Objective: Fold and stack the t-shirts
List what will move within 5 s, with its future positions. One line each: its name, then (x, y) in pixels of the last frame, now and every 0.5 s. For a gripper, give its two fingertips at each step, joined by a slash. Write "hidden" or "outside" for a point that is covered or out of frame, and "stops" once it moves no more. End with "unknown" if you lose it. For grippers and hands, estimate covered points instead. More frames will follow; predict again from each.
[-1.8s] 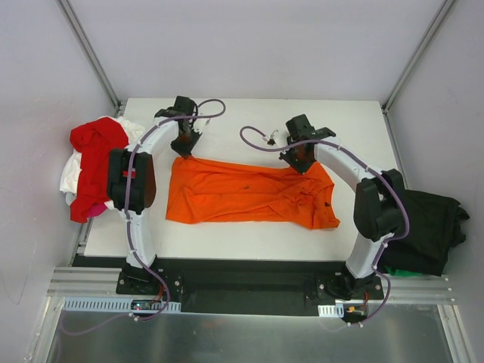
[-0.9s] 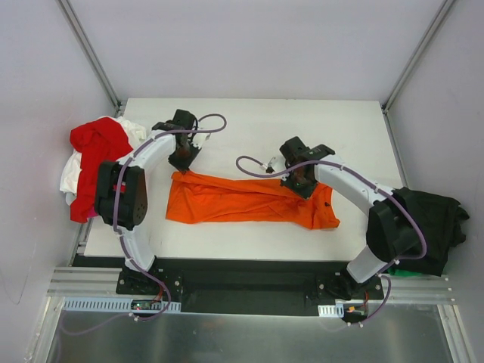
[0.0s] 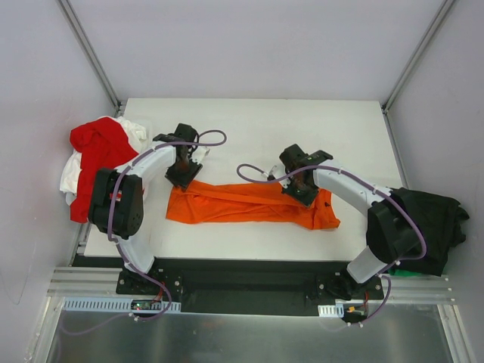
orange t-shirt: (253, 203) (253, 204) (253, 204) (253, 204) (253, 204) (253, 203) (251, 198) (249, 193) (247, 188) (247, 185) (251, 183)
robot's left gripper: (178, 186)/(185, 190) (175, 184)/(184, 189) (182, 186)/(192, 192) (183, 180)/(195, 188) (179, 178)/(199, 190) (176, 184)/(195, 199) (173, 182)/(191, 199) (173, 182)/(191, 200) (177, 188)/(193, 207) (188, 188)/(200, 210) (208, 185)/(212, 210)
robot's right gripper: (307, 206)/(307, 206) (307, 209)/(307, 209) (306, 211)/(309, 207) (303, 217)/(317, 197) (302, 212)/(316, 191) (302, 205)/(315, 184) (305, 203)/(316, 181) (304, 189)/(312, 168) (300, 168)/(311, 148) (295, 156)/(305, 137) (293, 149)/(302, 129)

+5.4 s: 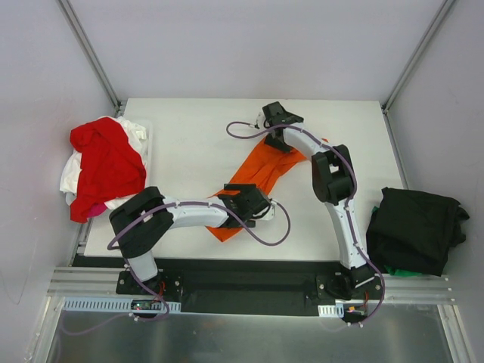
robot's left gripper: (230, 188)/(230, 214) (241, 196)/(238, 221) (252, 201)/(248, 226) (262, 202)/(258, 228) (266, 203)/(263, 229) (268, 193)/(265, 218) (263, 169)/(264, 195) (203, 134)/(219, 156) (191, 140)/(208, 161) (178, 131)/(197, 150) (178, 126)/(199, 142)
robot's right gripper: (292, 145)/(300, 125) (288, 140)/(295, 119) (279, 134)/(284, 114) (275, 131)/(278, 111) (270, 130)/(272, 110) (271, 132)/(273, 112) (275, 118)/(279, 97) (307, 144)/(315, 122) (319, 163)/(332, 142) (317, 170)/(331, 149) (292, 213)/(300, 187)

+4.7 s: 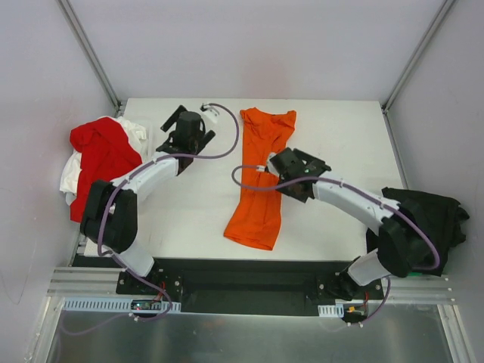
robot's left gripper: (171, 122)/(192, 139) (181, 135)/(201, 151) (182, 142)/(202, 158) (182, 143)/(202, 159) (179, 149)/(199, 164) (197, 162)/(214, 184) (209, 192)/(220, 216) (218, 215)/(223, 239) (224, 214)/(230, 237) (231, 207)/(239, 227) (232, 215)/(242, 232)
robot's right gripper: (307, 189)/(319, 165) (285, 226)/(290, 199) (269, 246)/(268, 220) (257, 248)/(255, 222) (258, 248)/(256, 223) (266, 245)/(264, 219) (279, 256)/(275, 230) (277, 255)/(273, 230) (267, 248)/(263, 224) stops

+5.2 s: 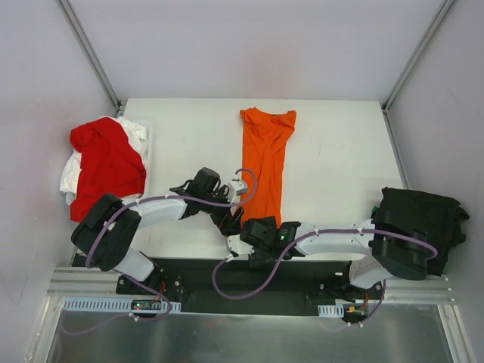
orange t-shirt: (262, 177) (262, 177) (262, 177) (262, 178) (261, 176) (261, 173) (262, 167) (262, 161) (263, 156) stops
robot's left gripper: (232, 217)/(243, 233) (236, 213)/(245, 225) (241, 221)/(242, 221) (241, 222)/(241, 222) (241, 211)/(241, 212) (237, 213)/(237, 213) (240, 194)/(240, 195) (240, 182)/(241, 183) (246, 169)/(246, 170) (246, 163)/(246, 163) (246, 158)/(248, 160)
robot's right gripper: (268, 249)/(264, 225) (268, 246)/(265, 229) (268, 241)/(267, 235) (269, 238)/(269, 238) (267, 232)/(267, 232) (268, 228)/(268, 228) (270, 213)/(270, 213) (273, 194)/(273, 194) (274, 176)/(274, 176) (274, 168)/(274, 168) (277, 159)/(278, 158)

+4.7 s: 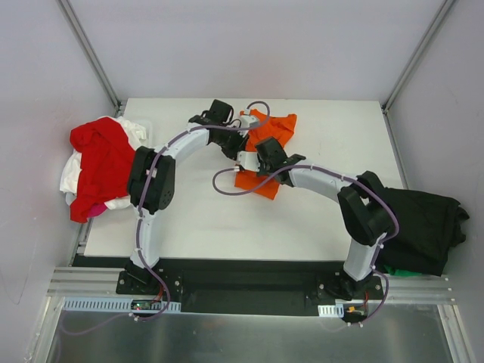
robot's left gripper: (246, 160)/(246, 161) (237, 154)/(246, 162) (232, 149)/(246, 160) (230, 136)/(246, 149) (212, 139)/(230, 152) (205, 141)/(224, 153) stops
robot's right gripper: (277, 162)/(277, 162) (279, 161)/(279, 155) (278, 165)/(281, 147) (278, 157)/(283, 138) (267, 171)/(272, 153) (265, 180)/(268, 163) (265, 179)/(268, 162) (265, 177)/(268, 161) (266, 172)/(269, 157) (266, 173)/(269, 158) (264, 173)/(266, 163)

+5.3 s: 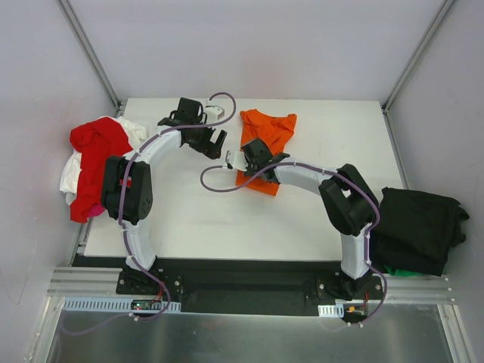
orange t-shirt: (264, 151) (264, 151) (264, 150) (264, 150) (264, 150) (264, 150) (264, 150) (264, 150) (263, 163) (259, 180) (255, 189)
robot's right gripper: (264, 167)/(264, 166) (267, 162)/(267, 162) (267, 148)/(267, 148) (269, 154)/(272, 142) (261, 181)/(266, 165) (260, 196)/(264, 179) (261, 198)/(264, 183) (263, 189)/(265, 179) (263, 193)/(263, 193) (254, 226)/(254, 226) (256, 203)/(256, 203)

